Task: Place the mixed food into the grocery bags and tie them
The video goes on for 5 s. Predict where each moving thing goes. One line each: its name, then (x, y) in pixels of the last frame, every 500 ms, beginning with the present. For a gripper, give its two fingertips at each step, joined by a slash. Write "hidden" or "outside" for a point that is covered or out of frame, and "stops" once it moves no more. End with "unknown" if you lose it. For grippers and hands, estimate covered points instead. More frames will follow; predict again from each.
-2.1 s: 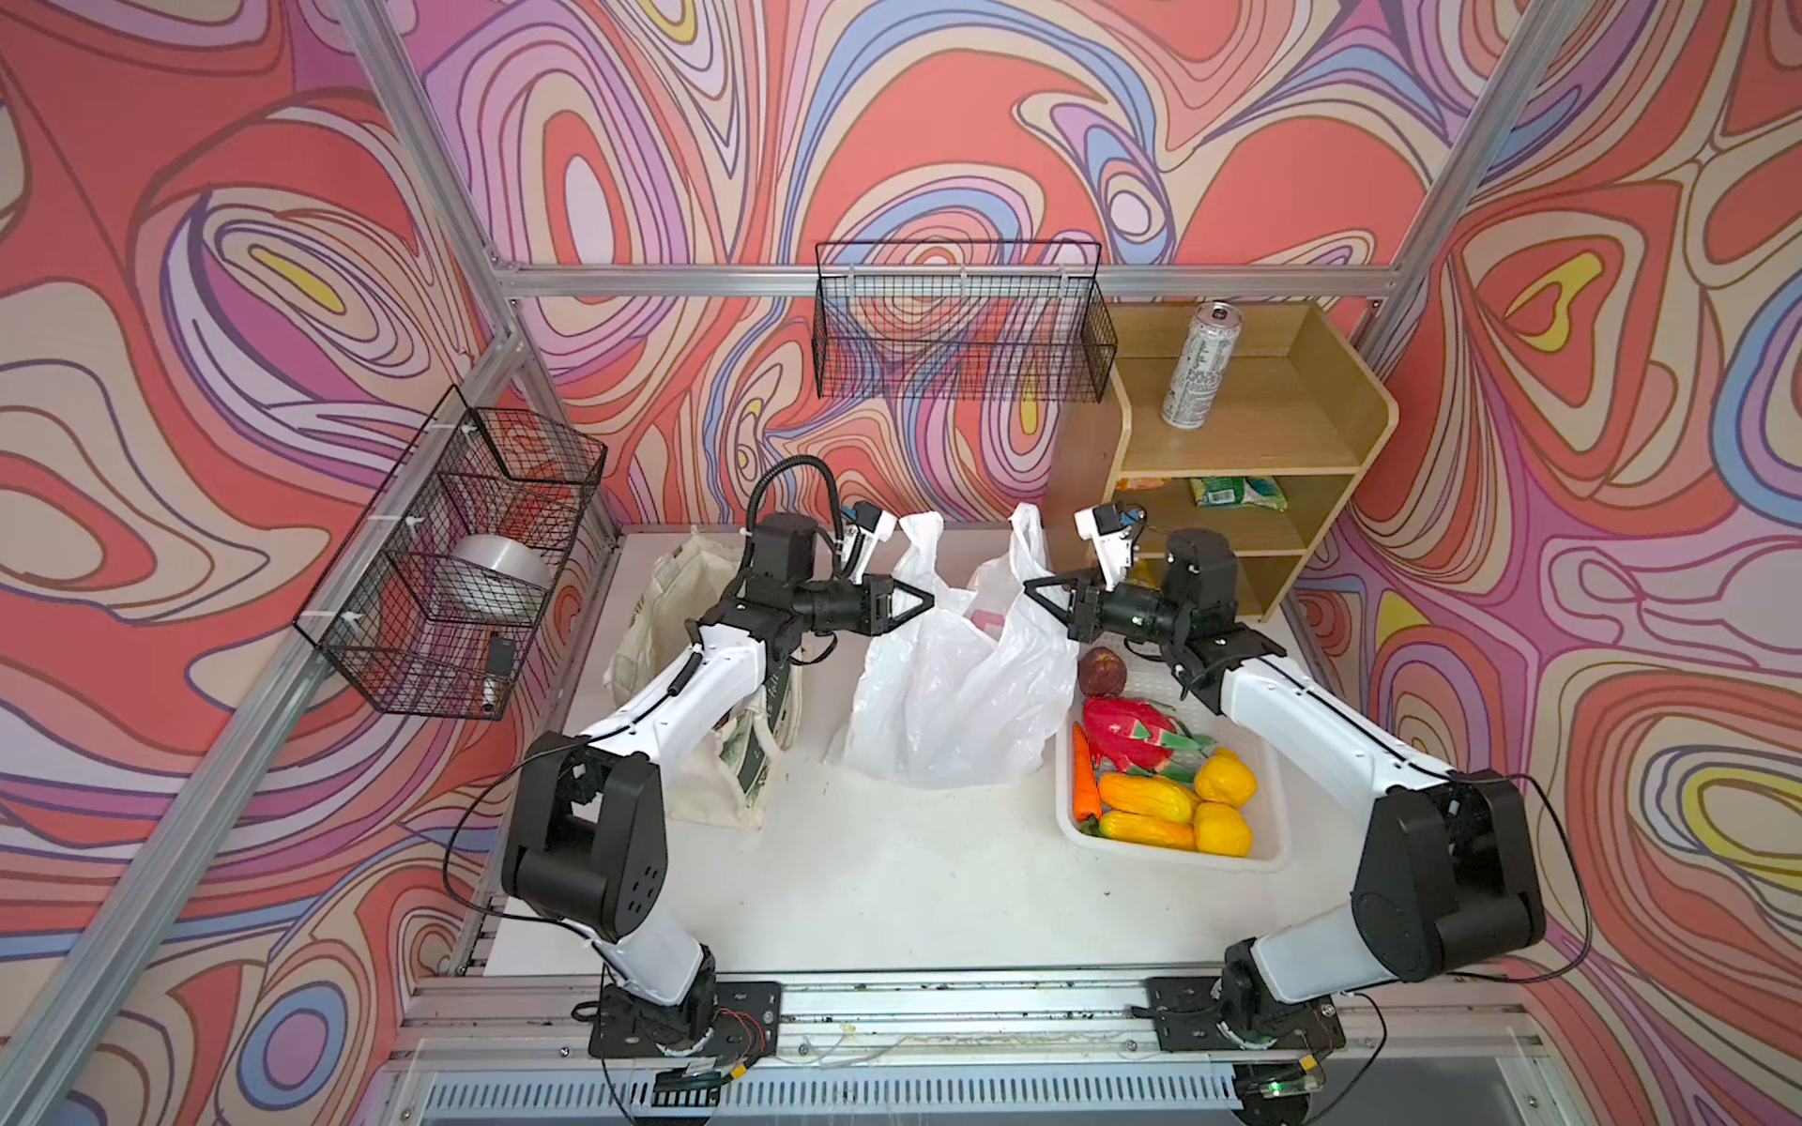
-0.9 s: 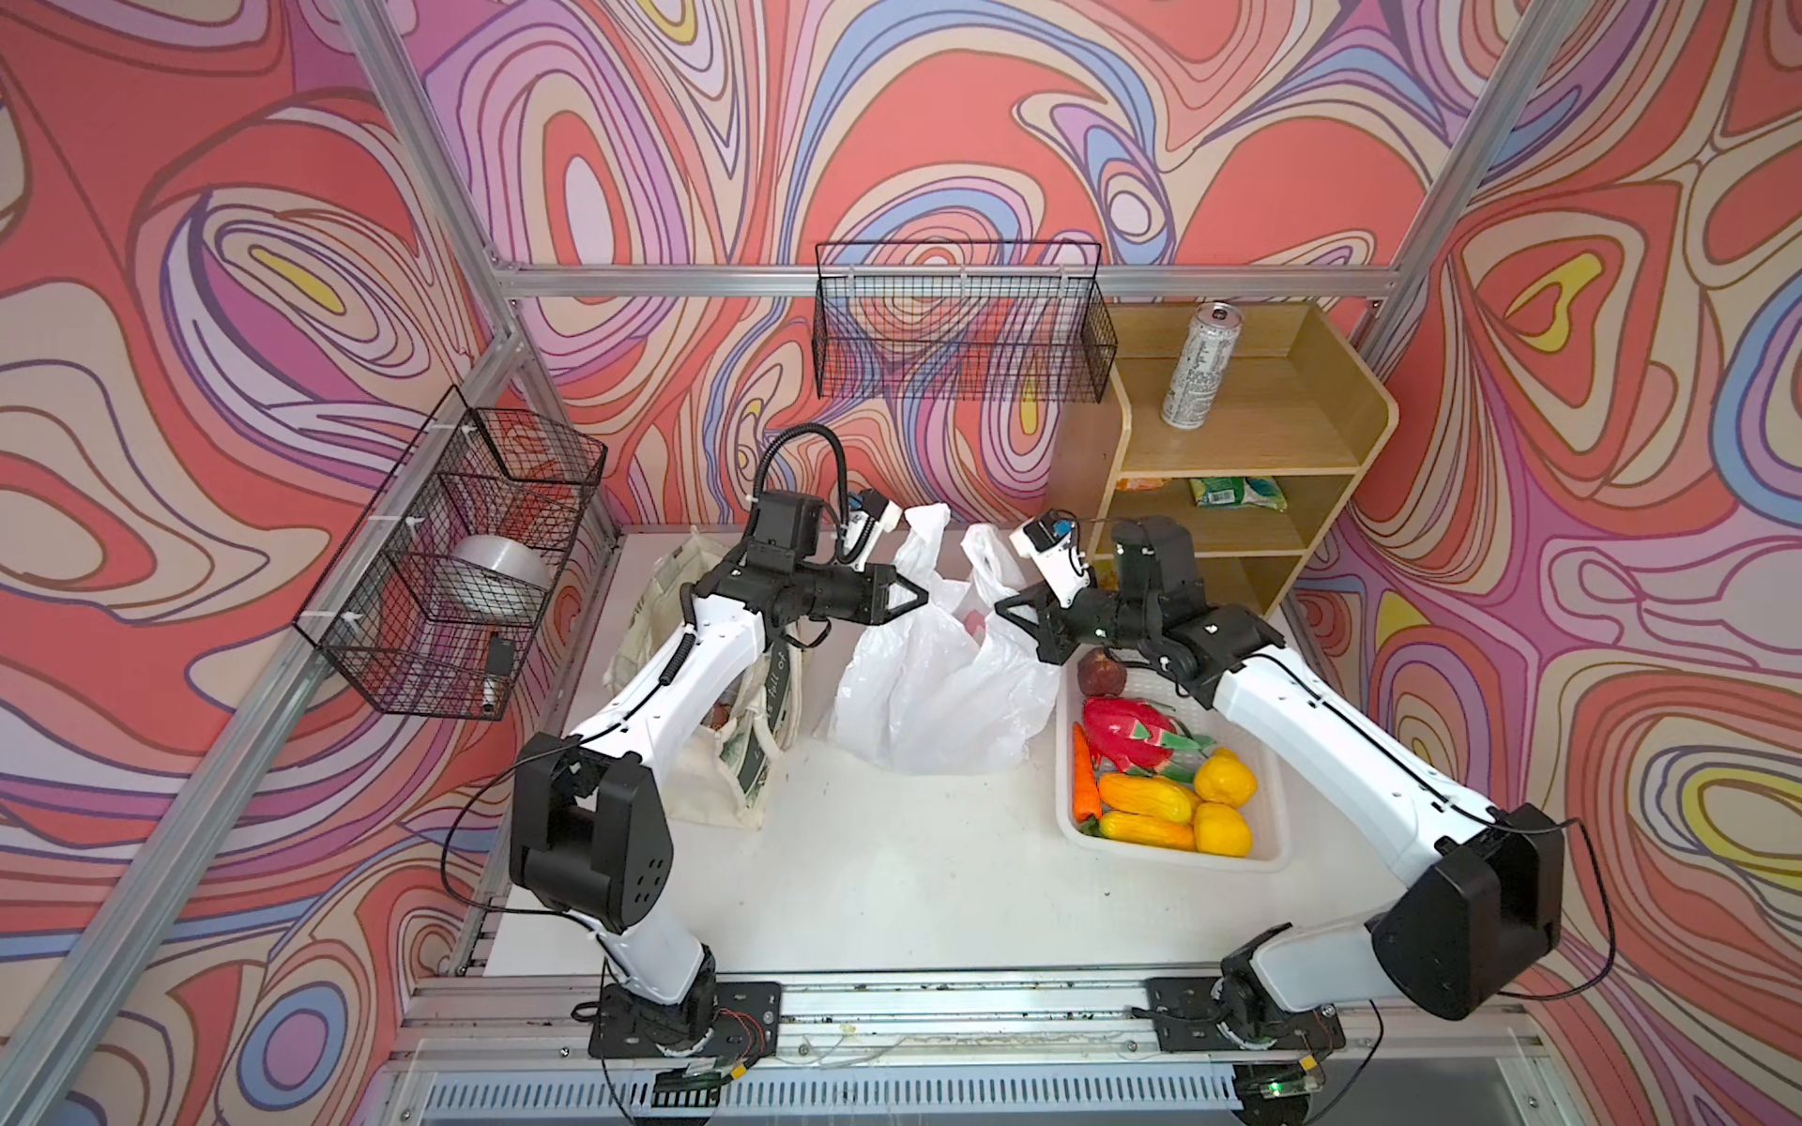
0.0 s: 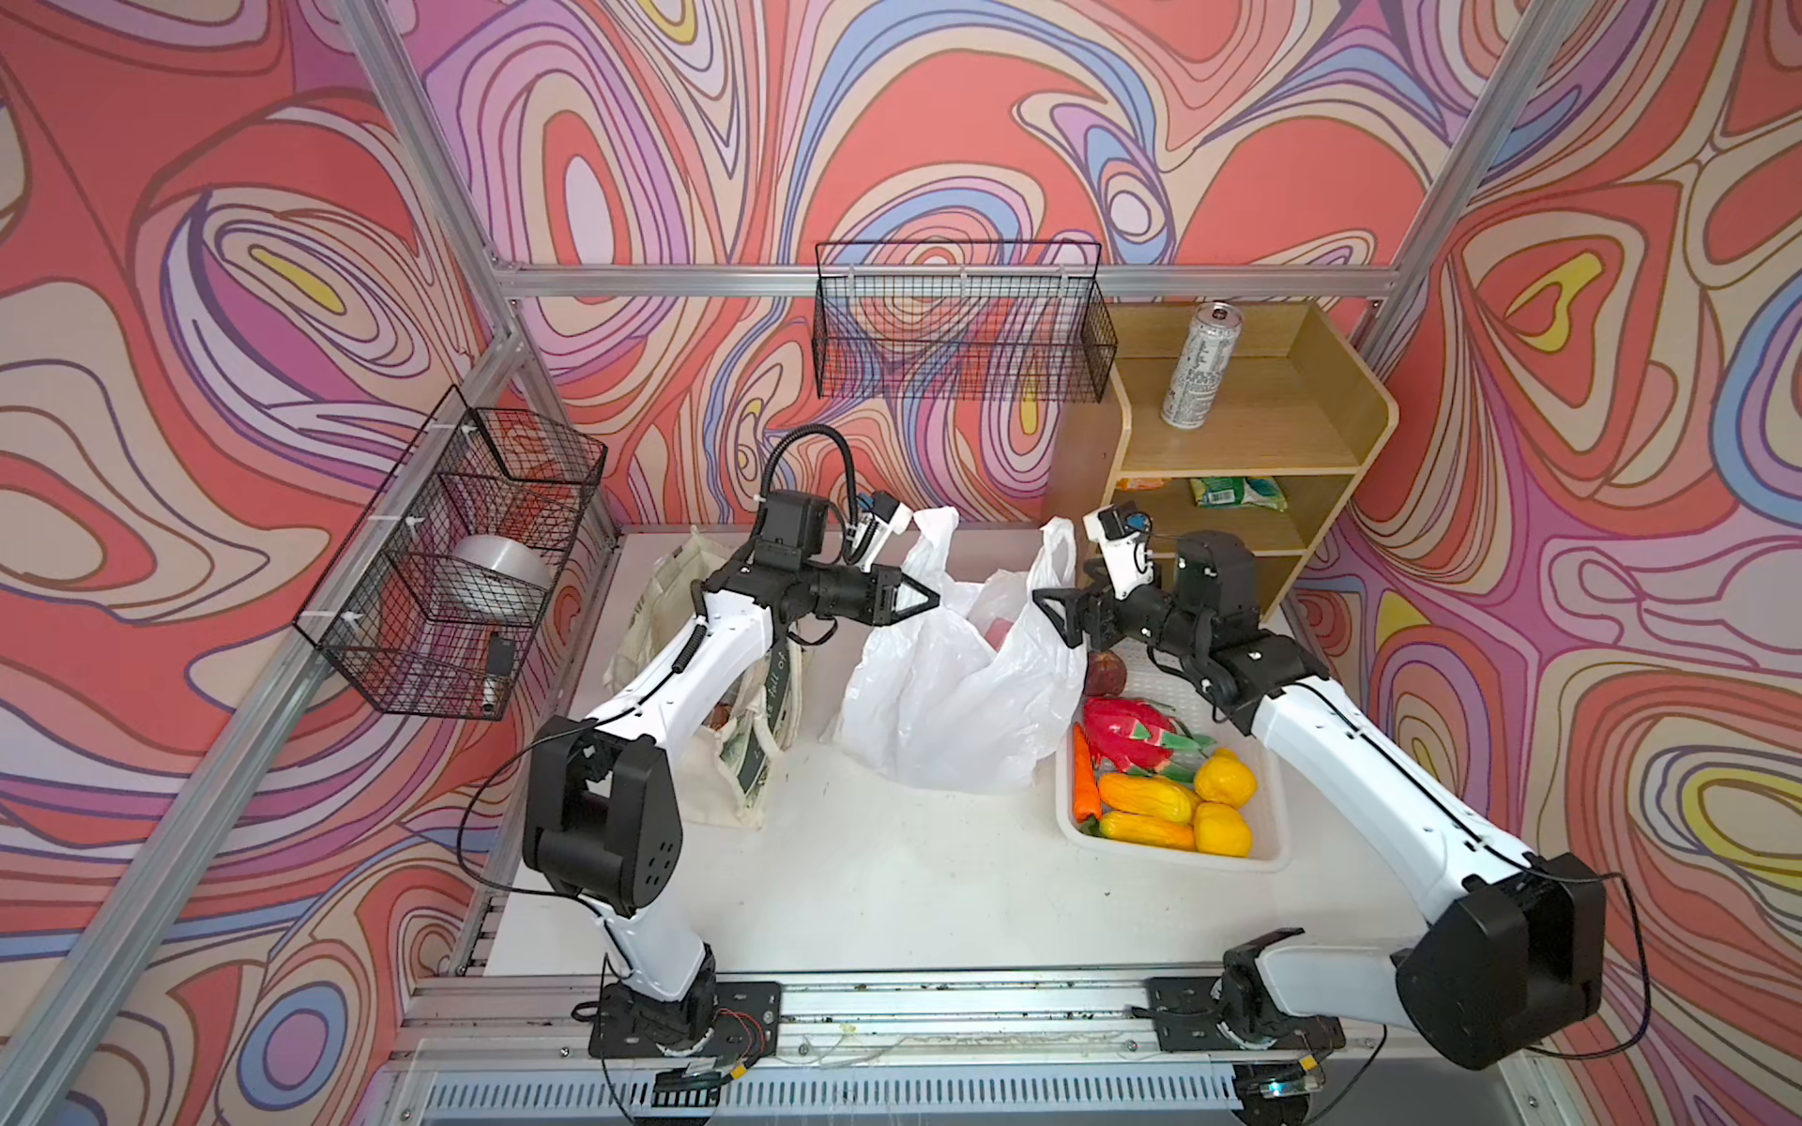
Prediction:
robot's left gripper: (937, 600)/(937, 600) (939, 604)/(939, 604) (940, 604)/(940, 604) (941, 605)/(941, 605) (942, 606)/(942, 606) (941, 601)/(941, 601) (933, 589)/(933, 589) (947, 565)/(947, 565) (975, 557)/(975, 557) stops
robot's right gripper: (1033, 595)/(1080, 568) (1017, 593)/(1059, 567) (1019, 606)/(1055, 589) (1010, 612)/(1040, 594) (1019, 600)/(1024, 598) (1022, 594)/(1022, 594) (1045, 583)/(1045, 583) (1042, 584)/(1042, 584) (1004, 608)/(1004, 608) stops

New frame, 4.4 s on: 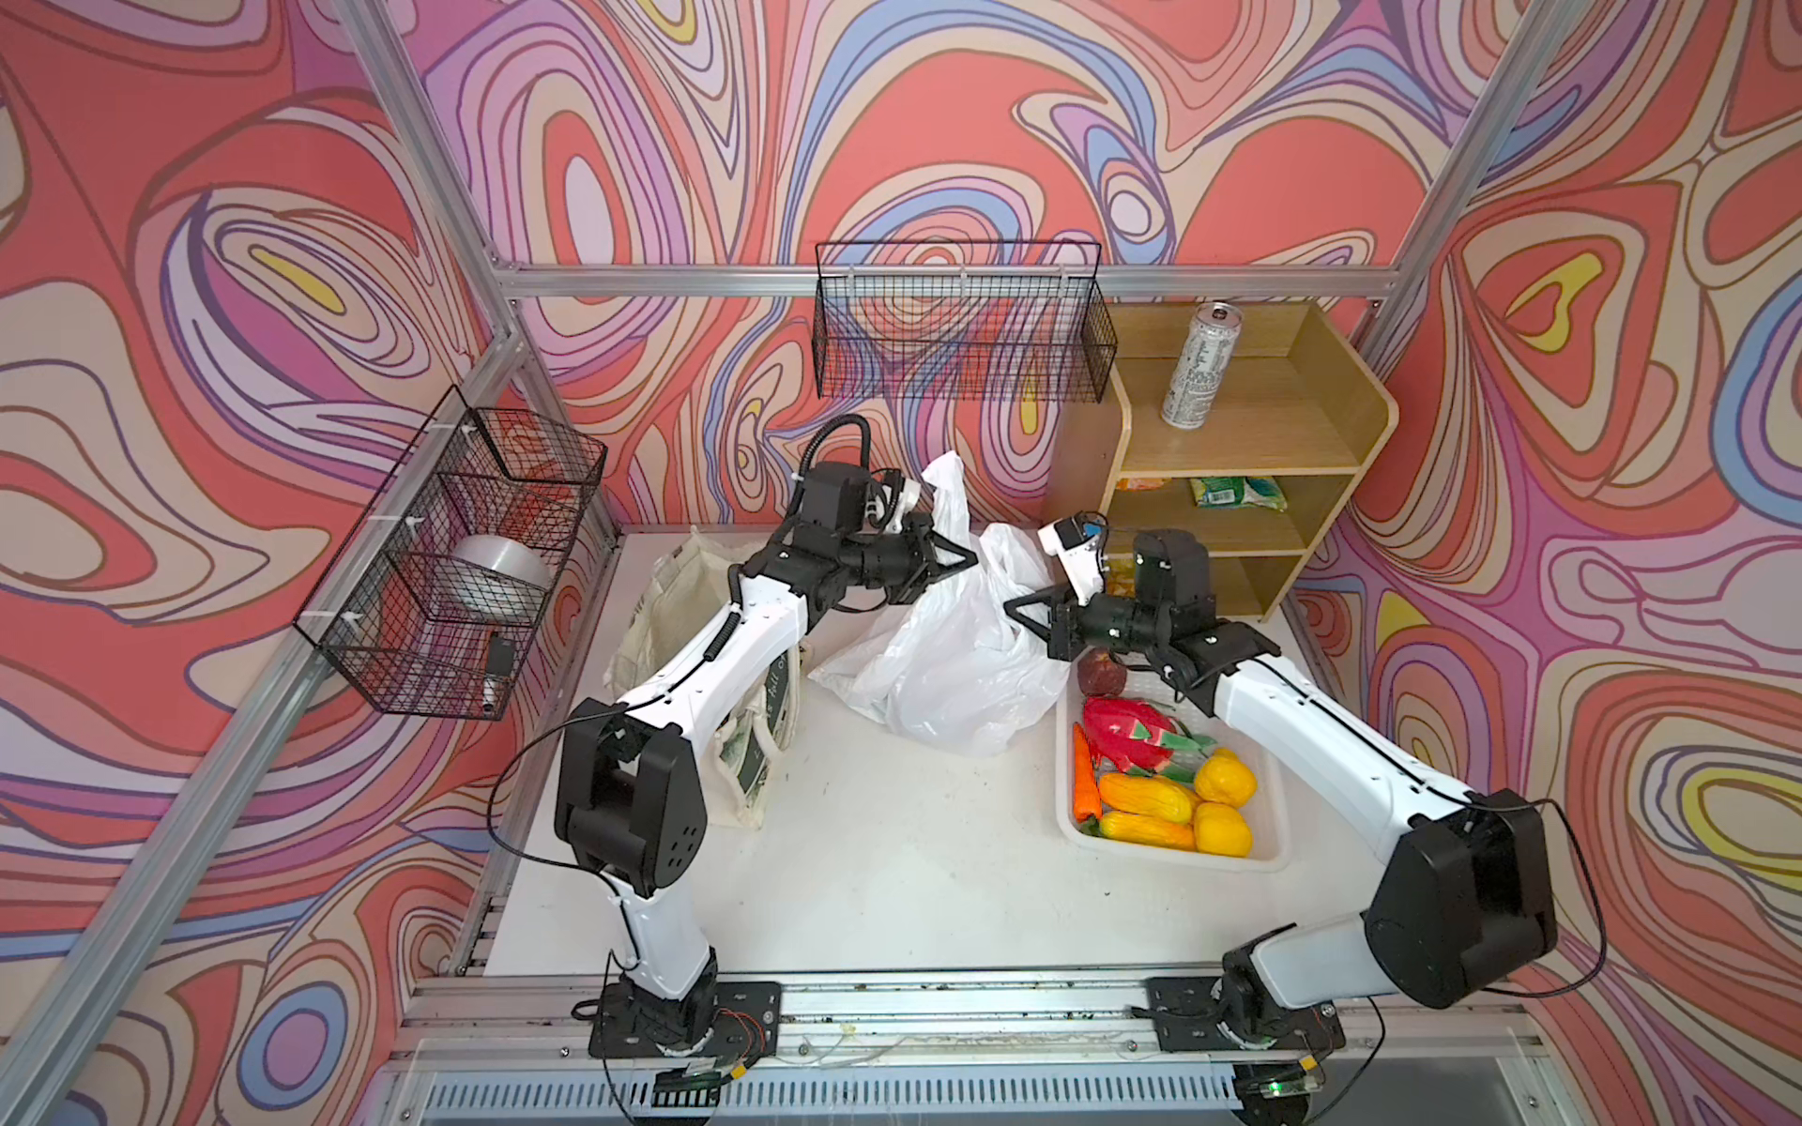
white plastic grocery bag: (952, 642) (957, 659) (962, 676) (967, 683) (969, 672) (971, 662) (973, 662) (969, 653) (959, 652) (957, 662) (960, 671)
robot's left gripper: (976, 560)/(976, 560) (975, 566)/(975, 566) (945, 619)/(945, 619) (950, 602)/(950, 602) (962, 590)/(962, 590) (966, 587)/(966, 587) (968, 590)/(968, 590) (964, 593)/(964, 593) (972, 598)/(972, 598) (964, 611)/(967, 614) (970, 620)/(974, 624)
robot's right gripper: (1005, 607)/(1005, 607) (1005, 607)/(1005, 607) (1010, 604)/(1010, 604) (1012, 601)/(1012, 601) (1016, 614)/(1056, 586) (1018, 589)/(1067, 555) (1029, 557)/(1079, 527) (1019, 523)/(1020, 522) (954, 586)/(954, 586) stops

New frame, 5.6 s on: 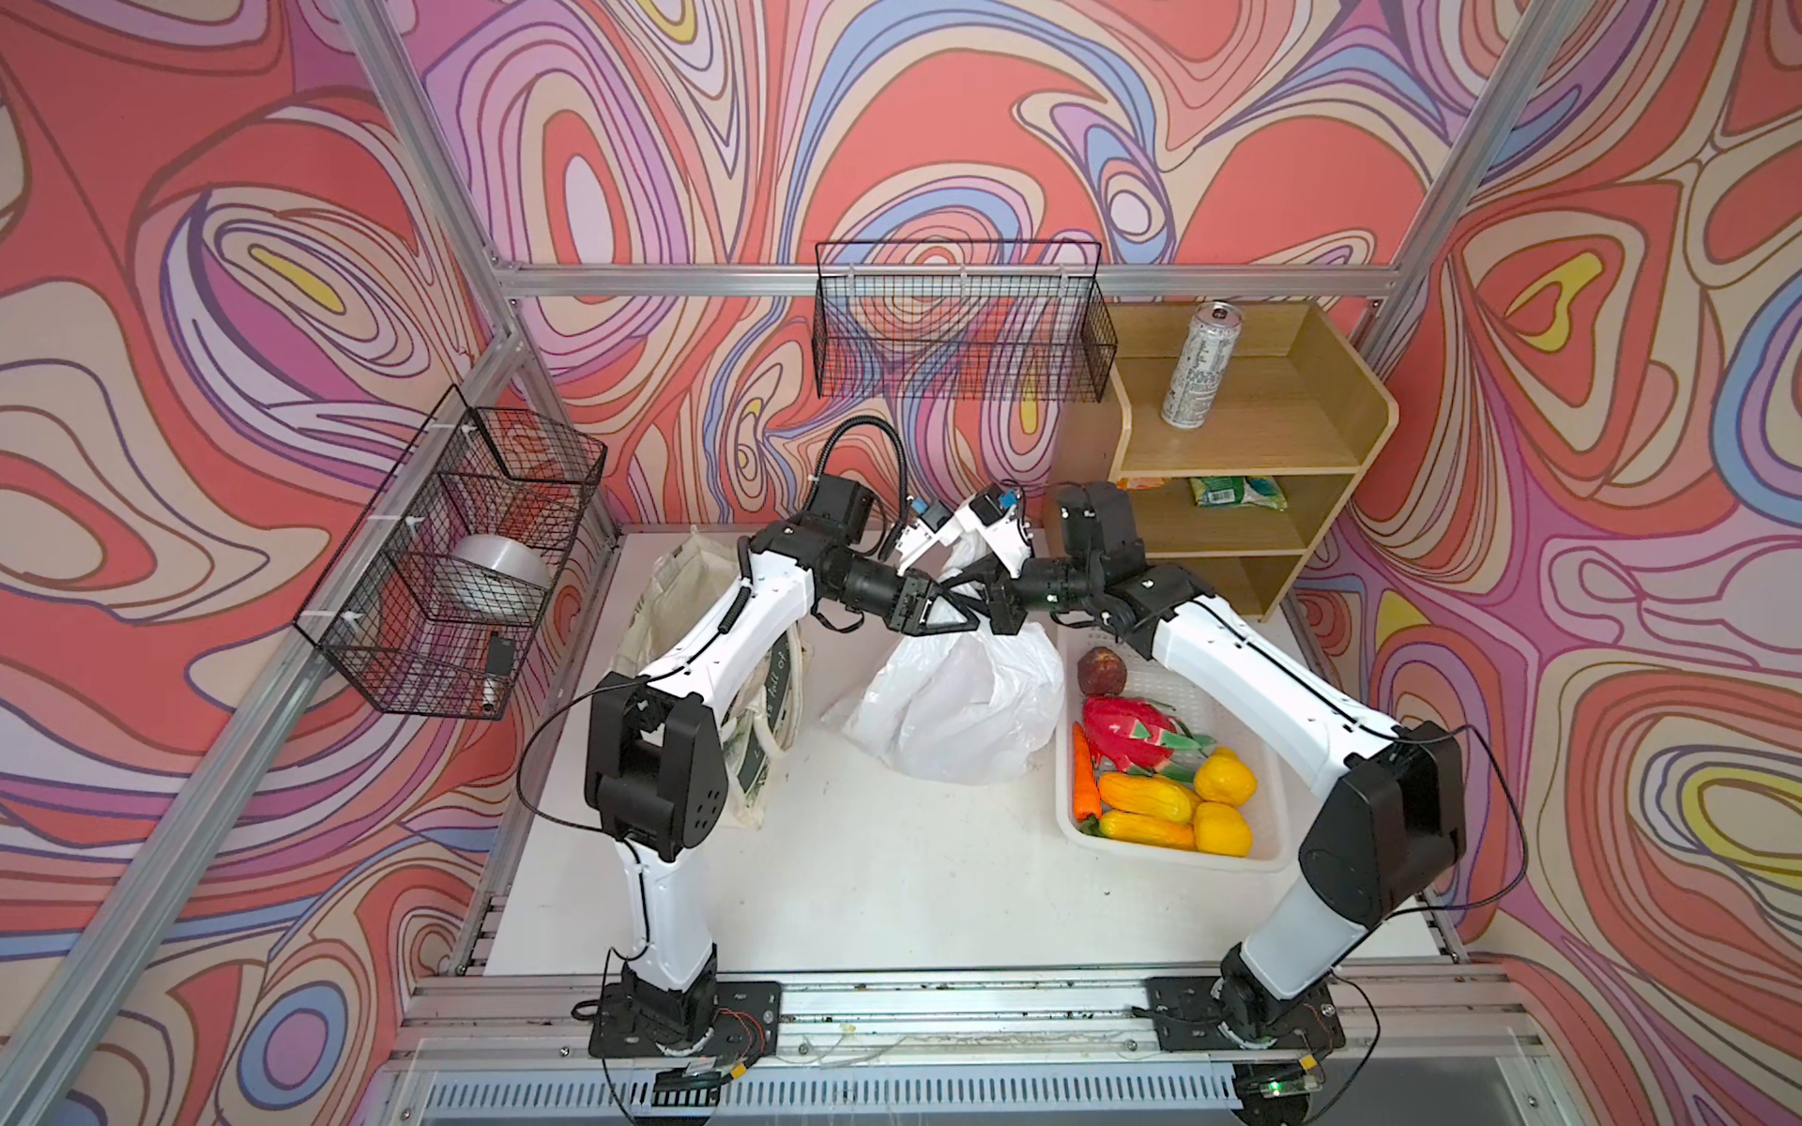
robot's left gripper: (973, 620)/(978, 625) (981, 608)/(981, 608) (980, 608)/(980, 608) (979, 609)/(979, 609) (975, 607)/(978, 612) (972, 604)/(978, 611) (974, 593)/(980, 600) (973, 589)/(982, 598) (981, 592)/(981, 592) (994, 592)/(994, 592) (972, 584)/(977, 589)
robot's right gripper: (941, 588)/(941, 588) (944, 573)/(956, 558) (1003, 583)/(1030, 555) (984, 619)/(1005, 597) (997, 611)/(998, 611) (1001, 604)/(1001, 603) (996, 618)/(996, 617) (996, 617)/(996, 617) (987, 618)/(987, 618) (1019, 600)/(1019, 600) (1034, 573)/(1035, 573)

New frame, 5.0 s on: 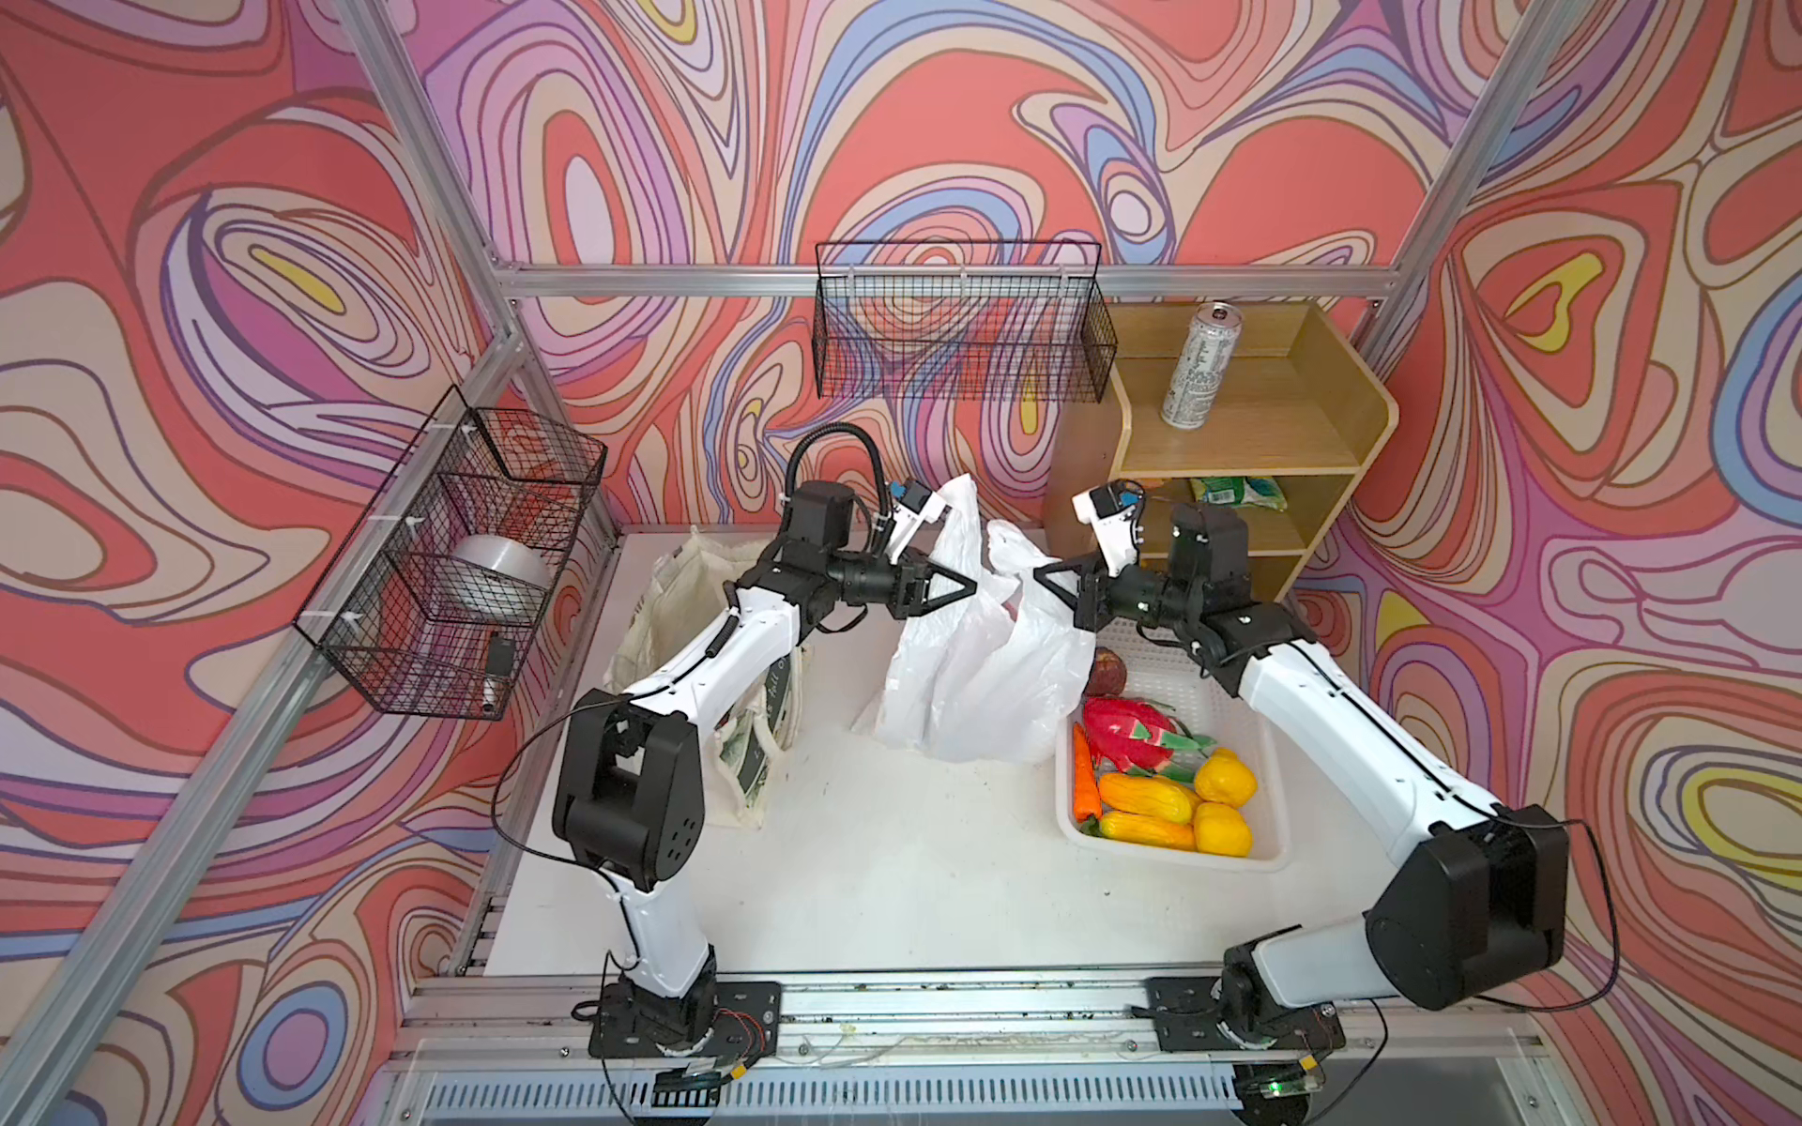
white plastic grocery bag: (983, 650) (976, 652) (969, 654) (962, 658) (960, 664) (960, 662) (958, 660) (946, 654) stops
robot's left gripper: (972, 584)/(977, 589) (975, 581)/(982, 589) (972, 587)/(981, 596) (979, 581)/(979, 581) (973, 599)/(973, 599) (971, 592)/(971, 592) (969, 589)/(969, 589) (939, 560)/(939, 560) (940, 580)/(940, 580) stops
robot's right gripper: (1034, 573)/(1035, 573) (1007, 583)/(1007, 583) (992, 601)/(992, 600) (994, 601)/(994, 601) (1003, 525)/(1031, 509) (956, 507)/(977, 507) (953, 502)/(954, 502) (949, 551)/(950, 551) (953, 594)/(954, 594) (955, 592)/(956, 592) (978, 580)/(978, 580)

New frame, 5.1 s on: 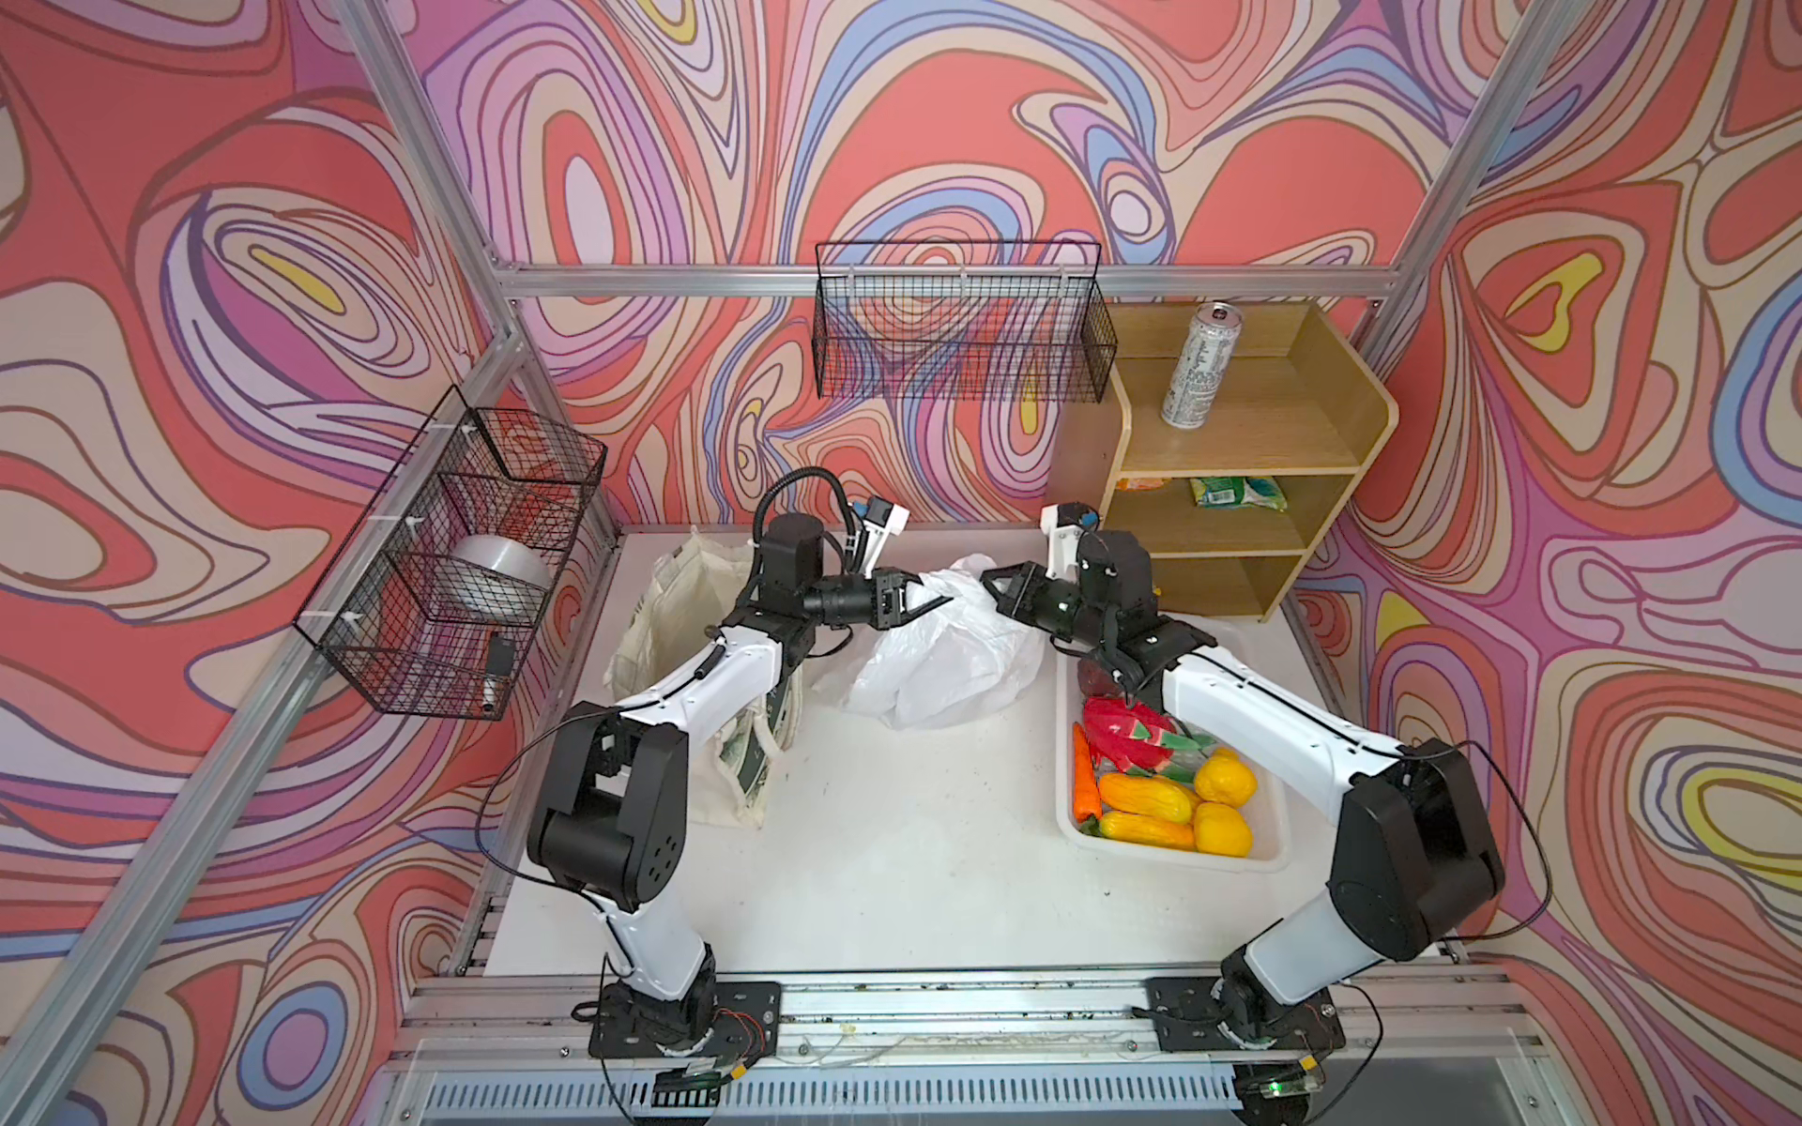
white plastic grocery bag: (943, 650) (939, 655) (936, 661) (931, 668) (926, 676) stops
robot's left gripper: (950, 592)/(951, 592) (949, 585)/(949, 585) (951, 598)/(951, 598) (942, 586)/(946, 587) (930, 577)/(939, 581) (958, 579)/(974, 592) (958, 605)/(976, 619) (959, 617)/(979, 633) (948, 614)/(974, 635) (951, 623)/(974, 643) (967, 643)/(967, 643)
robot's right gripper: (987, 576)/(987, 577) (977, 593)/(978, 593) (966, 617)/(966, 617) (970, 639)/(970, 639) (968, 647)/(968, 648) stops

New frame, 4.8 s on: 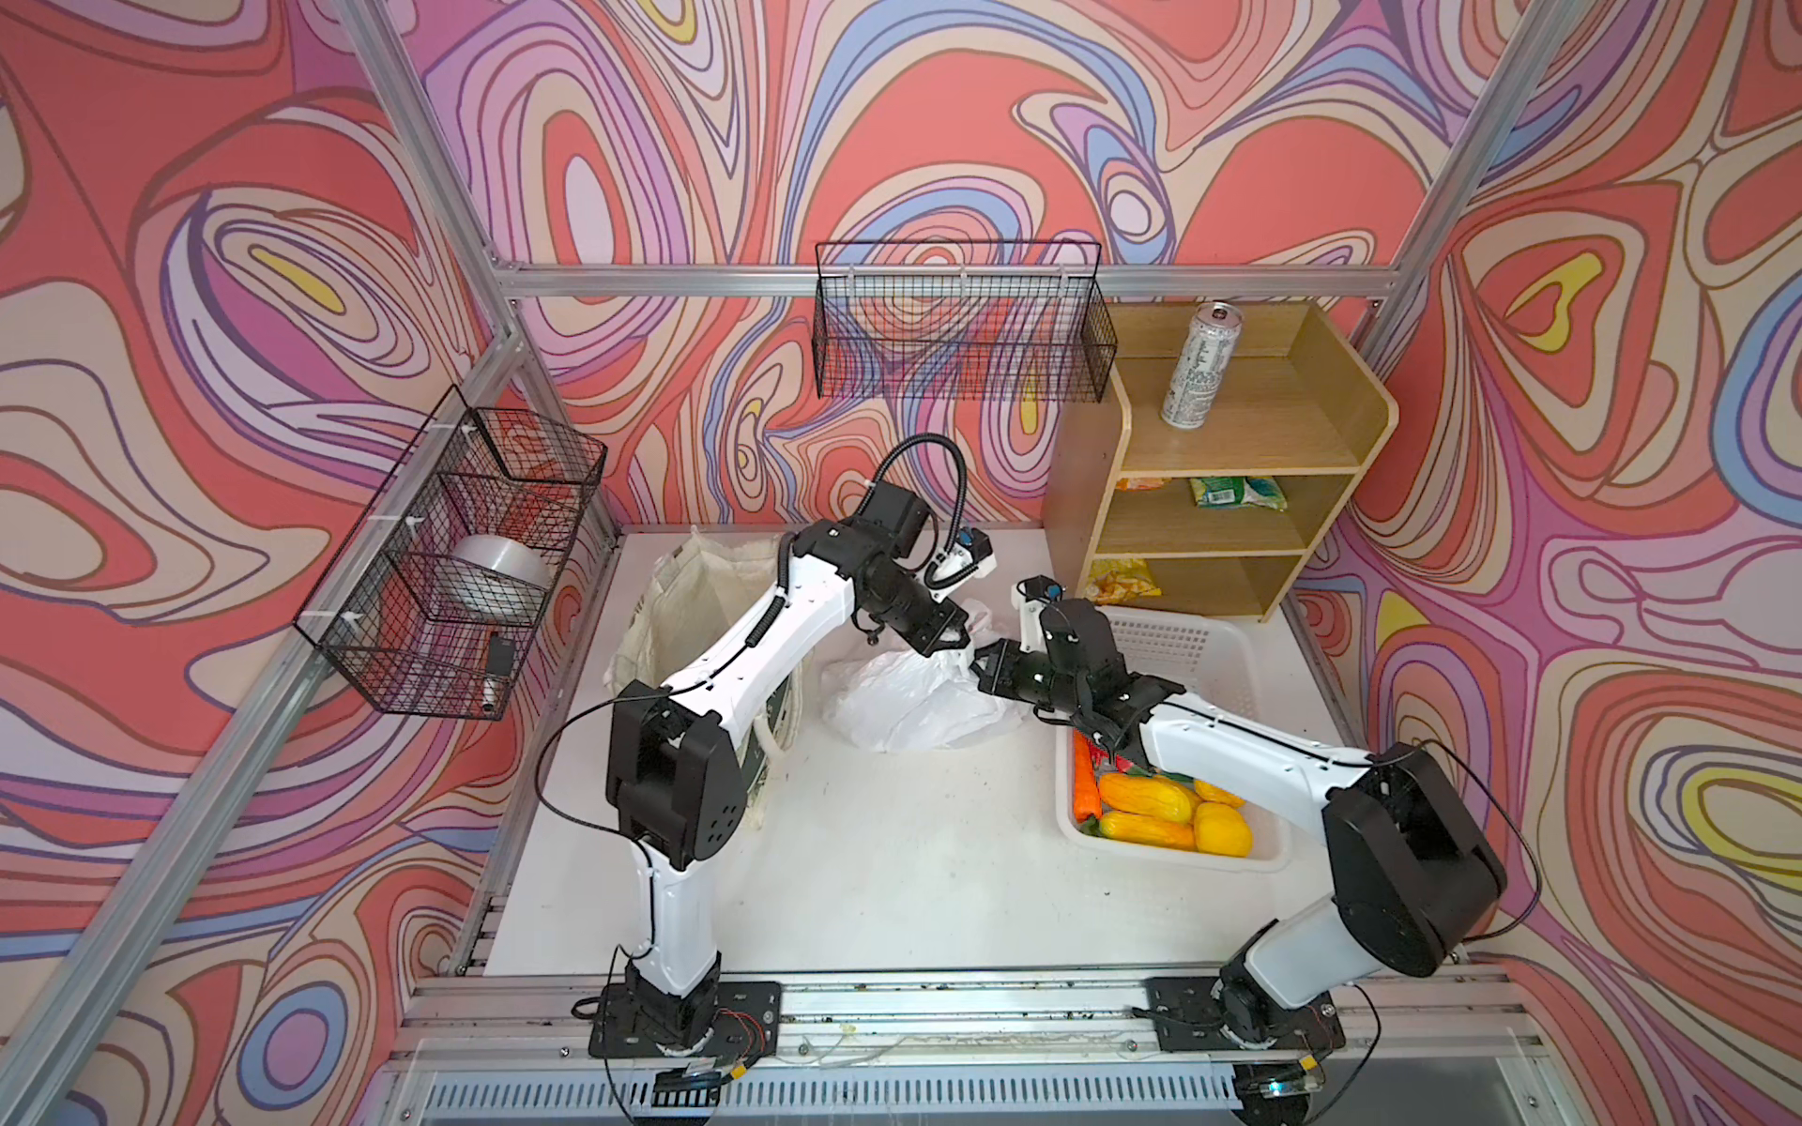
white plastic grocery bag: (921, 687) (935, 681) (938, 670) (938, 668) (940, 663) (937, 660) (933, 661) (929, 664) (912, 684) (884, 698) (911, 690)
robot's left gripper: (967, 643)/(967, 644) (956, 634)/(956, 634) (964, 610)/(965, 610) (957, 606)/(957, 606) (955, 596)/(955, 596) (951, 604)/(951, 604) (946, 583)/(946, 583) (950, 585)/(950, 585) (964, 612)/(964, 612) (960, 628)/(960, 628) (855, 563)/(888, 573)
robot's right gripper: (969, 657)/(969, 657) (988, 629)/(1011, 642) (982, 654)/(997, 679) (981, 637)/(991, 658) (982, 645)/(982, 645) (969, 651)/(975, 666) (975, 596)/(985, 627) (954, 584)/(960, 617) (941, 571)/(940, 604) (933, 586)/(933, 587) (960, 598)/(960, 598)

